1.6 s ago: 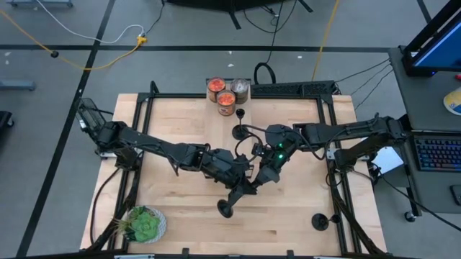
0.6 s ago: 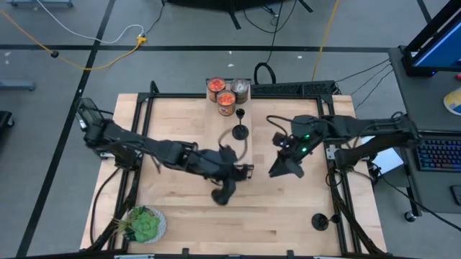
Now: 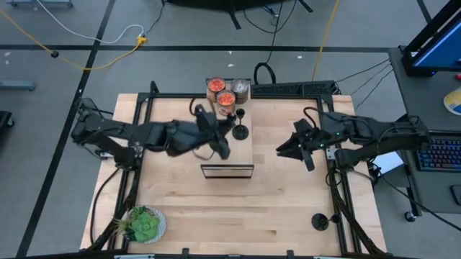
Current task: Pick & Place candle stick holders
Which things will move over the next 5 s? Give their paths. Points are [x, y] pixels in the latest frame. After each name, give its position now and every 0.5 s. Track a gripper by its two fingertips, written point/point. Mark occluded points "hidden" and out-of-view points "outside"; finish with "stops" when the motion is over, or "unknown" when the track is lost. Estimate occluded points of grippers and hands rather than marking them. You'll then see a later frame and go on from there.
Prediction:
black candlestick holder: [222, 133] [220, 127] [219, 121] [218, 119] [217, 120] [217, 121] [218, 122] stops
robot's left gripper: [235, 119]/[236, 121] [234, 108]/[234, 109] [225, 109]/[226, 110] [226, 106]/[226, 107] [225, 107]/[226, 108] [223, 108]/[223, 109] [225, 110]/[226, 111] [226, 111]/[226, 113] stops

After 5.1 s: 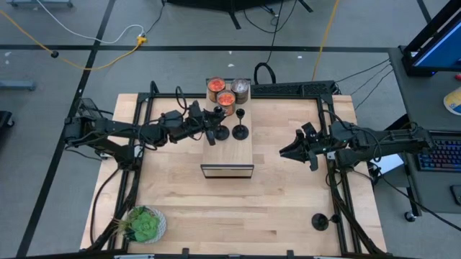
robot's left gripper: [226, 112]/[227, 115] [225, 111]/[228, 116] [224, 108]/[227, 115] [218, 104]/[222, 111] [208, 98]/[211, 106] [196, 108]/[198, 114] [196, 123]/[197, 129] [186, 138]/[186, 146] [180, 146]/[179, 153] stops
robot's right gripper: [281, 154]/[280, 152] [281, 154]/[280, 152] [281, 154]/[280, 152] [281, 154]/[280, 152] [281, 154]/[280, 152] [281, 154]/[280, 152] [282, 157]/[281, 155] [284, 160]/[283, 157] [284, 161]/[283, 158] [312, 186]/[313, 184] [327, 201]/[329, 200]

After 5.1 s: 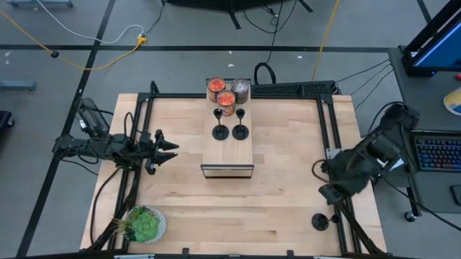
robot's right gripper: [329, 204]/[332, 203] [339, 218]/[342, 217] [340, 223]/[343, 221] [345, 223]/[349, 222] [343, 227]/[351, 224] [343, 224]/[351, 220] [340, 219]/[347, 215] [339, 220]/[346, 216] [335, 222]/[343, 219] stops

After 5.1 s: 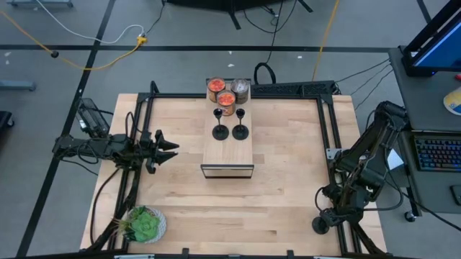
black candlestick holder: [326, 223] [326, 223] [324, 223] [322, 222] [321, 222] [310, 220] [294, 216] [276, 209] [257, 201] [251, 181] [246, 161]
robot's right gripper: [335, 224]/[342, 220] [335, 224]/[342, 220] [336, 224]/[341, 220] [335, 219]/[335, 219] [328, 216]/[328, 216] [317, 208]/[317, 208] [307, 205]/[307, 205] [293, 202]/[293, 202] [278, 193]/[278, 193] [278, 167]/[278, 167] [265, 149]/[265, 149]

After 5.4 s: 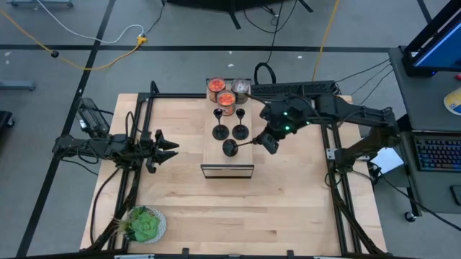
black candlestick holder: [241, 145] [241, 144] [241, 144] [241, 144] [241, 145] [241, 145] [241, 145] [236, 147] stops
robot's right gripper: [258, 140]/[258, 140] [255, 139]/[255, 139] [256, 137]/[256, 137] [256, 138]/[256, 137] [255, 137]/[255, 137] [255, 138]/[256, 137] [251, 136]/[251, 135] [240, 139]/[240, 138] [235, 137]/[236, 137] [233, 135]/[233, 134] [230, 132]/[230, 132]

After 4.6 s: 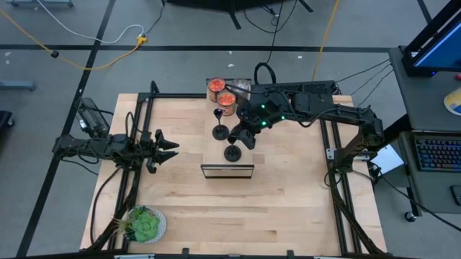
robot's right gripper: [232, 134]/[232, 134] [229, 128]/[229, 128] [248, 119]/[248, 119] [264, 128]/[264, 128] [286, 131]/[286, 131] [299, 137]/[299, 137] [294, 146]/[294, 146] [294, 145]/[294, 145] [298, 151]/[298, 151] [293, 157]/[293, 157] [290, 158]/[290, 158]

